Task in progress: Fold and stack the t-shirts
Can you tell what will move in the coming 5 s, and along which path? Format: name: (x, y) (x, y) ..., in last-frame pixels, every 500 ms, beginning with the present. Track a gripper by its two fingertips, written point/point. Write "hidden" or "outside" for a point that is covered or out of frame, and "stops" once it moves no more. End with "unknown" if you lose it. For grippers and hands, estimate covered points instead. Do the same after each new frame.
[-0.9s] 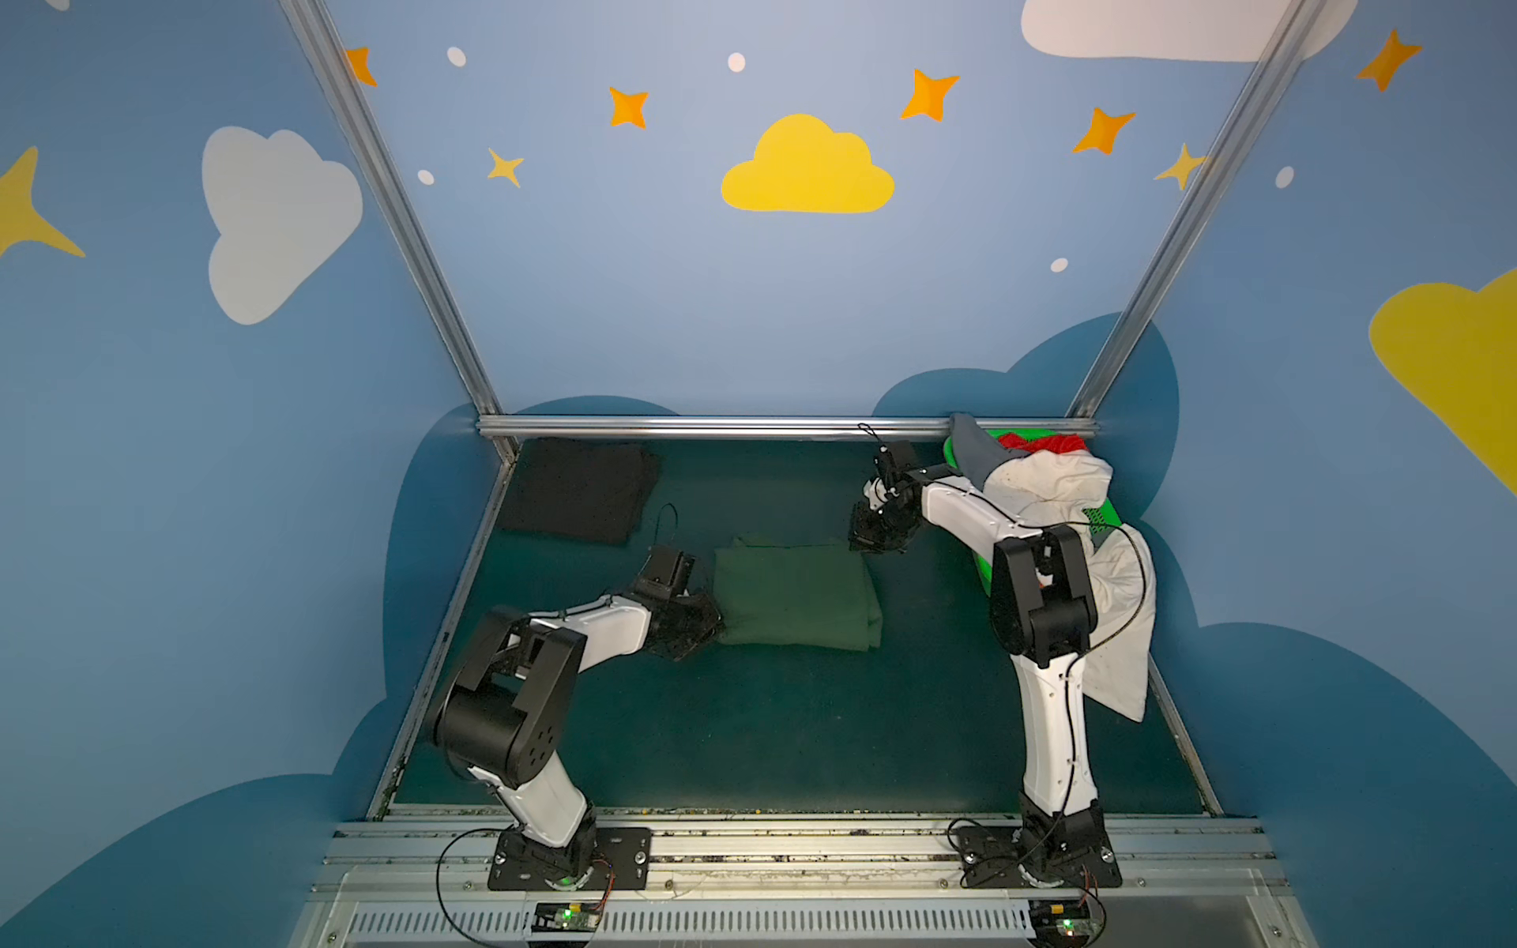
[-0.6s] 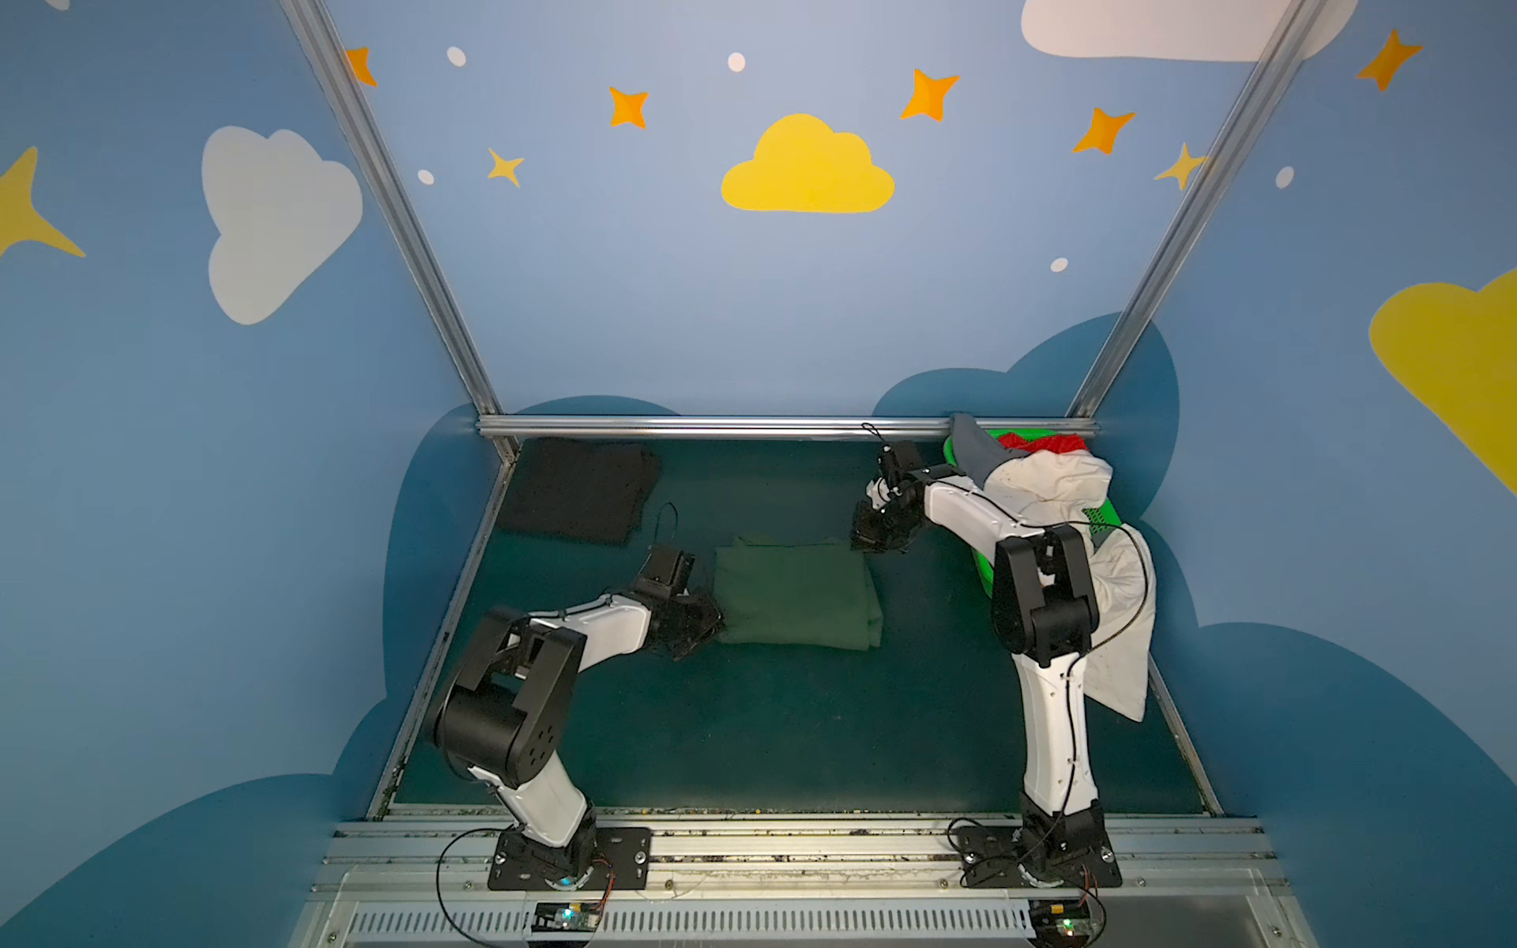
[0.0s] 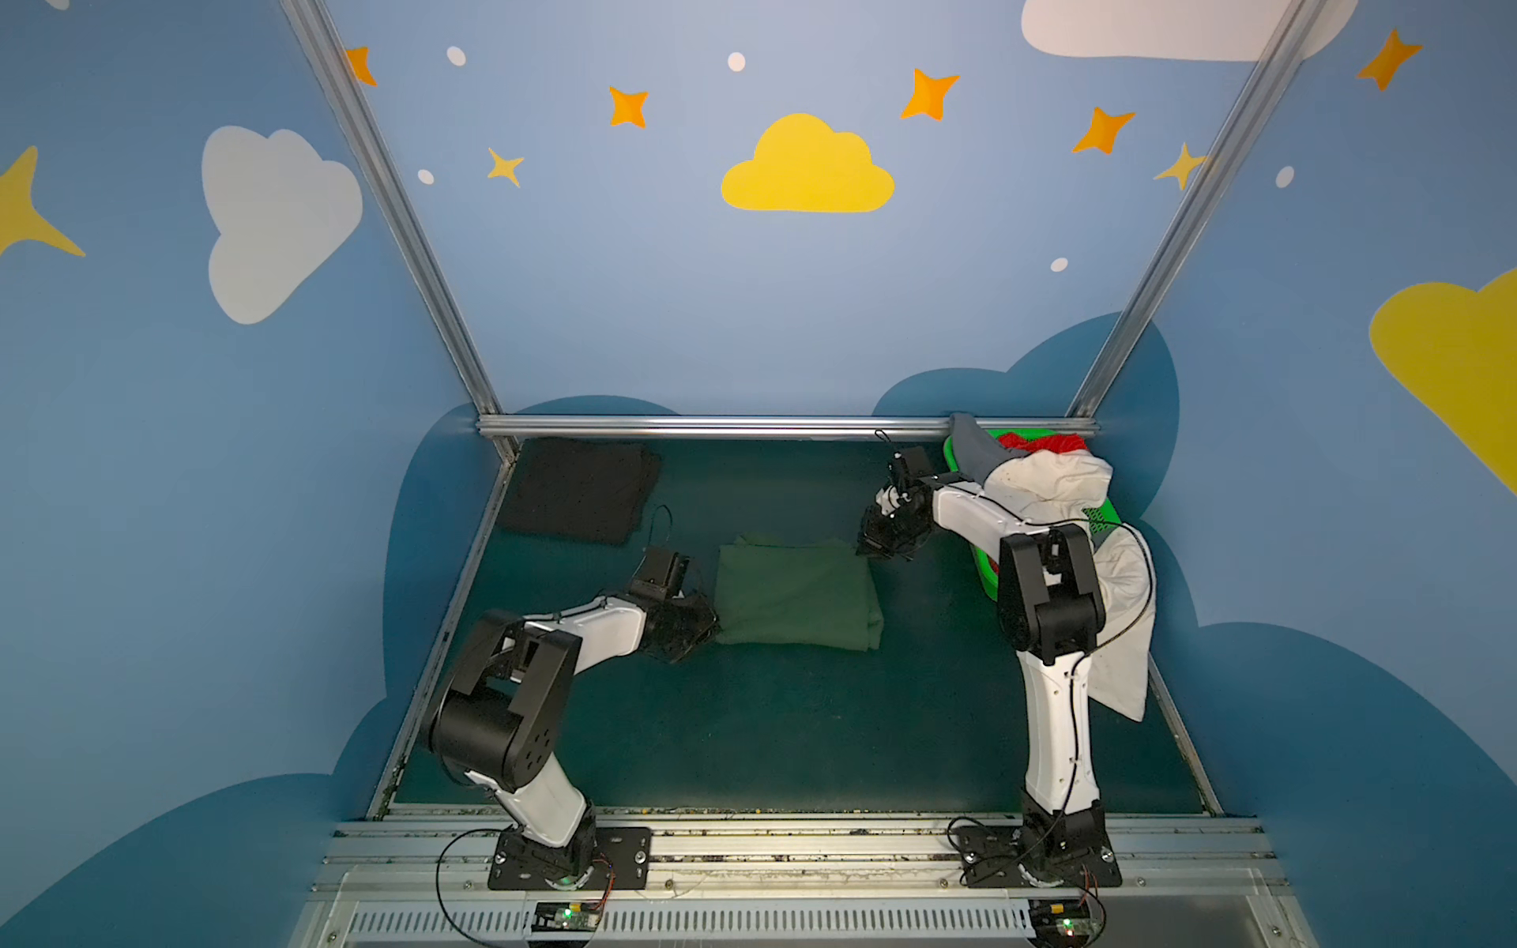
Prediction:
folded dark green t-shirt: (796, 595) (796, 595) (796, 595) (796, 595) (802, 593) (788, 585) (769, 575) (729, 547) (676, 508) (634, 469) (612, 466)
left gripper: (716, 633)/(721, 621) (711, 626)/(718, 611) (715, 604)/(720, 590) (731, 584)/(734, 572) (745, 578)/(747, 566) (736, 558)/(739, 547) (723, 533)/(726, 522) (702, 494)/(704, 481) (660, 456)/(662, 442) (625, 423)/(625, 409) (599, 427)/(597, 410)

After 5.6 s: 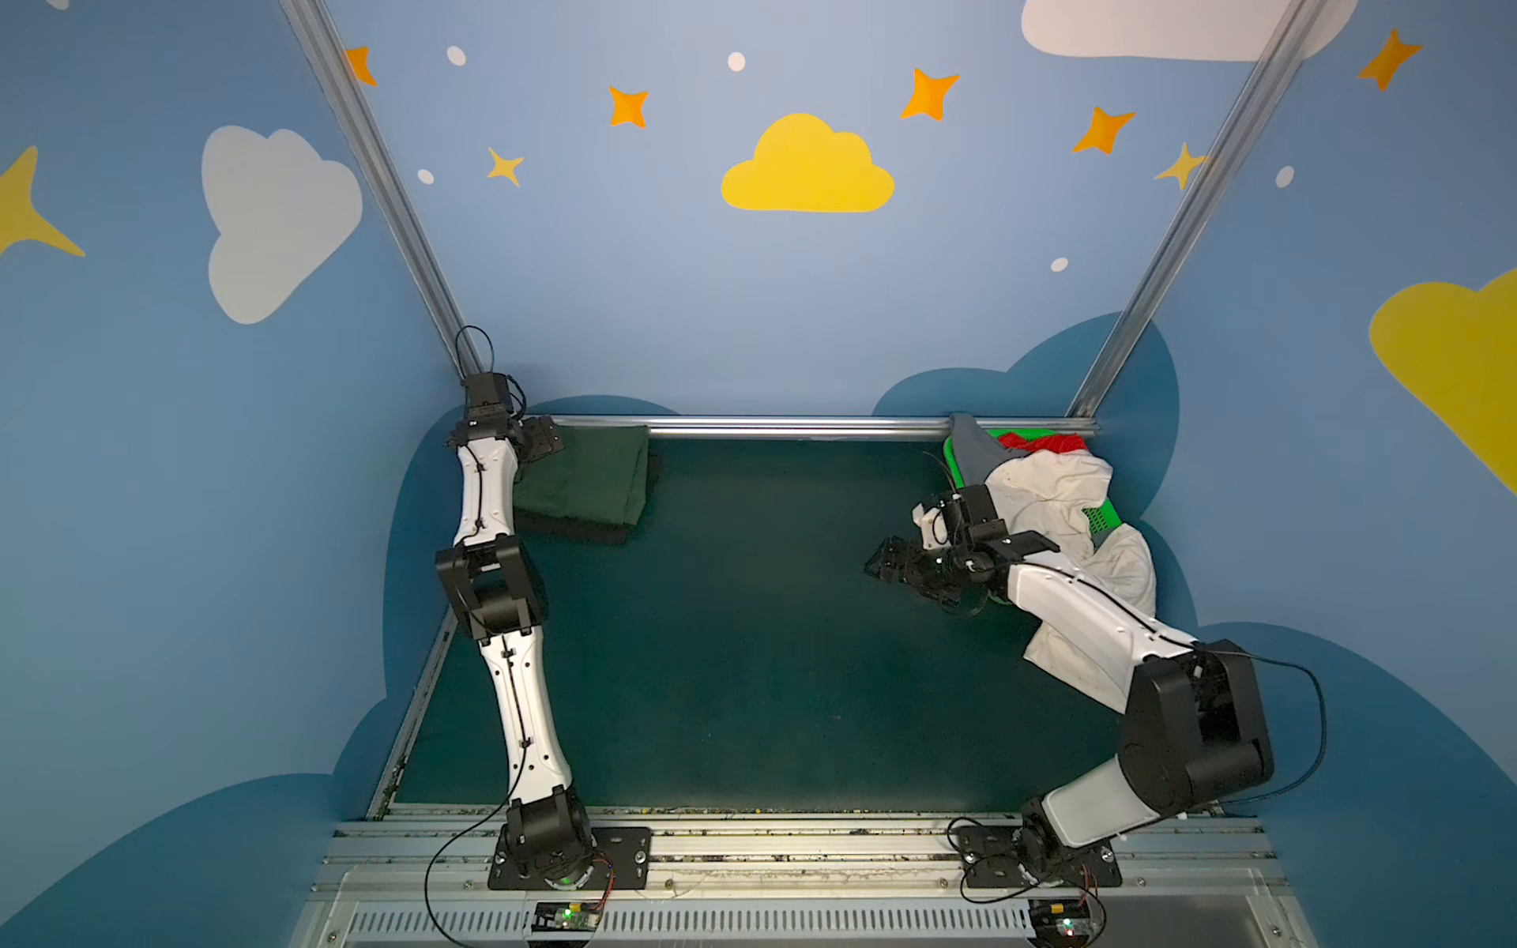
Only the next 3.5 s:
left gripper: (559, 448)/(555, 427) (585, 438)/(579, 412) (596, 480)/(585, 452) (626, 600)/(610, 571) (629, 615)/(616, 588) (627, 608)/(617, 582) stops
right gripper: (865, 559)/(872, 576) (876, 557)/(883, 574) (906, 563)/(908, 586) (935, 584)/(930, 613) (936, 597)/(933, 623) (941, 599)/(939, 623) (962, 574)/(959, 603) (972, 569)/(967, 597)

